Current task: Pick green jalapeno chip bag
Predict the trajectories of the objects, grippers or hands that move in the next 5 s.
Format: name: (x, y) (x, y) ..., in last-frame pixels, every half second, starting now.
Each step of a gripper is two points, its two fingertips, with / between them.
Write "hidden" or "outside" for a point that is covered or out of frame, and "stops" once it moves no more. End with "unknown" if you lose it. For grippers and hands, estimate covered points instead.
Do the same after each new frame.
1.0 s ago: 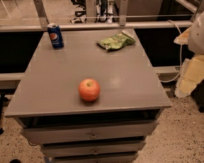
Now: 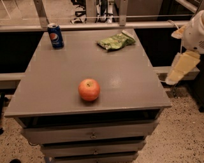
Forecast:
green jalapeno chip bag: (117, 41) (117, 41) (117, 41) (117, 41) (117, 41) (117, 41) (117, 41) (116, 40) (116, 39) (118, 34) (120, 26)
robot gripper with yellow fingers: (169, 82)/(172, 35) (151, 64)/(161, 27) (143, 54)/(156, 23) (142, 55)/(156, 24) (135, 53)/(149, 26) (126, 50)/(137, 29) (117, 47)/(125, 32) (117, 45)/(124, 35) (118, 43)/(122, 37) (122, 37)/(125, 32) (126, 29)/(129, 24)

